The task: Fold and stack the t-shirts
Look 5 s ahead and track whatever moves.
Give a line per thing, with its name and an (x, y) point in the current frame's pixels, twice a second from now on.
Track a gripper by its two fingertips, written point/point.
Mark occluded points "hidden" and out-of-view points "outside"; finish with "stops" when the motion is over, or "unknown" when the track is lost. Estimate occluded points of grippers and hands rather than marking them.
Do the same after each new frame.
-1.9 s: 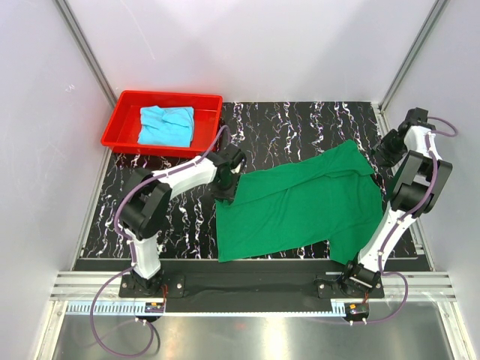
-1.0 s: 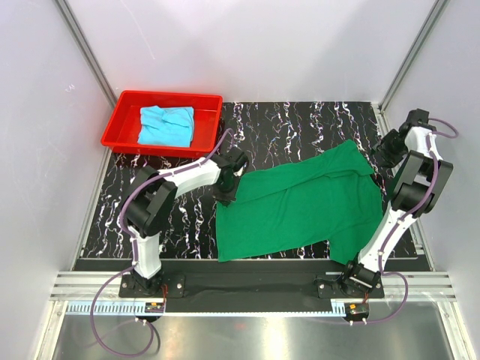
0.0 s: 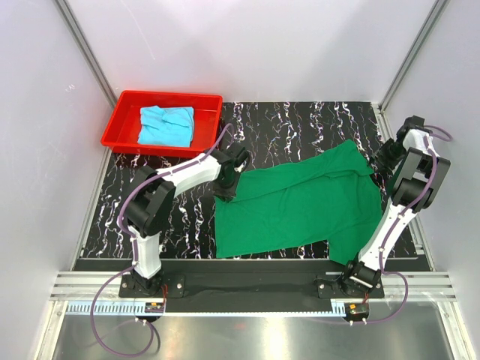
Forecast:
robot's left gripper: (225, 200)/(228, 201) (226, 200)/(226, 200) (225, 200)/(225, 200) (224, 196)/(224, 196) (216, 173)/(216, 173) (212, 160)/(212, 160) (209, 166)/(209, 166) (209, 177)/(209, 177) (212, 186)/(212, 186) (212, 190)/(212, 190) (214, 193)/(214, 193)
robot's right gripper: (368, 165)/(375, 172) (368, 166)/(375, 173) (369, 169)/(374, 174) (371, 171)/(371, 171) (379, 146)/(379, 146) (375, 138)/(375, 138) (377, 148)/(377, 148) (377, 160)/(377, 160) (374, 172)/(374, 172) (375, 175)/(375, 175) (373, 183)/(373, 183)

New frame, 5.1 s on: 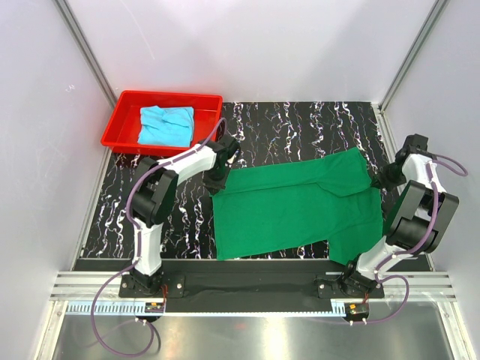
robot's left gripper: (214, 194)/(214, 194) (214, 194)/(214, 194) (214, 193)/(214, 193) (210, 192)/(219, 194) (222, 168)/(227, 169) (224, 180)/(228, 180) (222, 189)/(226, 189) stops
robot's right gripper: (373, 185)/(373, 185) (373, 184)/(373, 184) (377, 176)/(377, 176) (378, 178)/(383, 186) (373, 133)/(382, 146) (358, 164)/(362, 168) (360, 177)/(367, 186) (350, 188)/(357, 199) (351, 189)/(354, 193) (352, 191)/(352, 191) (351, 194)/(351, 194)

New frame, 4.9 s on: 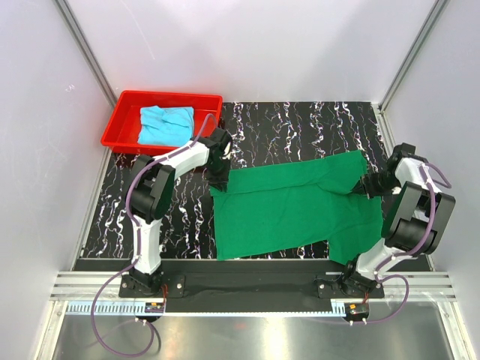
robot's left gripper: (222, 189)/(226, 190) (222, 190)/(226, 190) (217, 182)/(223, 182) (217, 177)/(222, 177) (219, 183)/(223, 182) (219, 185)/(223, 185) (220, 186)/(223, 186) (221, 186)/(223, 186) (220, 184)/(228, 184) (211, 180)/(224, 179) (212, 198)/(222, 198)
robot's right gripper: (352, 193)/(352, 193) (352, 199)/(352, 199) (366, 177)/(375, 195) (363, 149)/(373, 162) (363, 144)/(370, 151) (360, 151)/(364, 156) (361, 154)/(361, 154) (369, 156)/(369, 156) (374, 149)/(379, 155) (368, 165)/(380, 177) (338, 202)/(343, 207)

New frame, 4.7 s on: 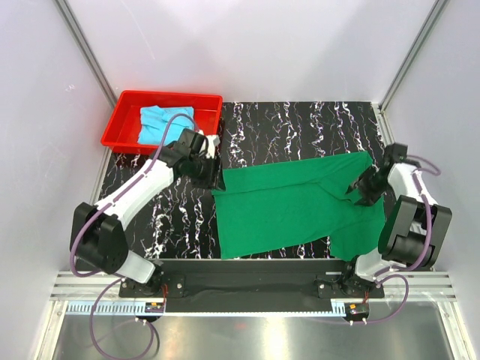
robot's left gripper: (213, 188)/(224, 189) (212, 198)/(222, 198) (211, 199)/(221, 200) (211, 199)/(221, 199) (211, 199)/(221, 200) (211, 199)/(220, 200) (211, 199)/(220, 200) (211, 199)/(220, 200) (211, 199)/(221, 200) (211, 200)/(221, 201) (217, 190)/(226, 191)
robot's right gripper: (346, 193)/(354, 203) (339, 197)/(343, 202) (344, 169)/(348, 174) (346, 153)/(354, 162) (338, 184)/(342, 188) (333, 183)/(338, 188) (334, 178)/(336, 181) (334, 183)/(334, 183) (334, 196)/(334, 197) (334, 186)/(340, 200) (352, 150)/(366, 161)

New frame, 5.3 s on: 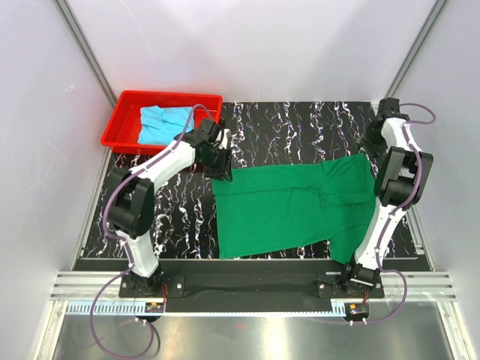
green t-shirt: (303, 206) (303, 206) (305, 202) (306, 198) (307, 192) stops
robot's left gripper: (223, 180)/(231, 180) (222, 181)/(230, 181) (220, 183)/(228, 183) (220, 185)/(228, 184) (220, 179)/(232, 178) (217, 186)/(230, 187) (228, 238)/(236, 241) (233, 245)/(242, 247) (240, 243)/(242, 244) (230, 243)/(230, 243) (231, 238)/(231, 238)
robot's right gripper: (359, 149)/(370, 156) (361, 151)/(368, 156) (366, 156)/(366, 156) (371, 154)/(371, 154) (367, 137)/(369, 139) (376, 131)/(392, 143) (389, 186)/(393, 190) (386, 193)/(393, 199) (389, 196)/(397, 203) (383, 203)/(391, 210) (378, 210)/(386, 217)

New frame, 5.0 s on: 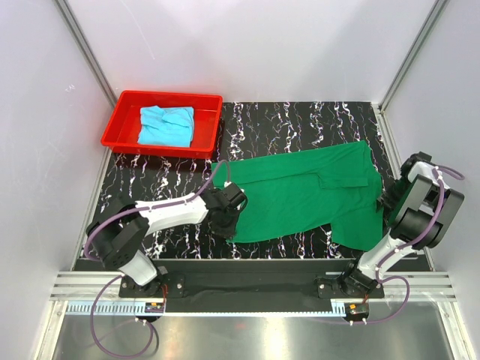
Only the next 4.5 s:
green t-shirt: (304, 193) (304, 193) (304, 193) (304, 193) (304, 189) (303, 182) (303, 179) stops
robot's left gripper: (231, 237)/(231, 237) (232, 235)/(232, 235) (230, 239)/(230, 239) (227, 242)/(227, 242) (224, 224)/(224, 224) (223, 212)/(223, 212) (222, 199)/(222, 199) (221, 199)/(221, 199) (214, 198)/(225, 198) (223, 185)/(230, 185)
robot's right gripper: (378, 211)/(386, 218) (377, 216)/(384, 223) (382, 217)/(382, 217) (388, 213)/(388, 213) (391, 195)/(391, 195) (382, 179)/(382, 179) (379, 175)/(379, 175) (374, 169)/(374, 169) (372, 166)/(377, 171) (344, 163)/(347, 165)

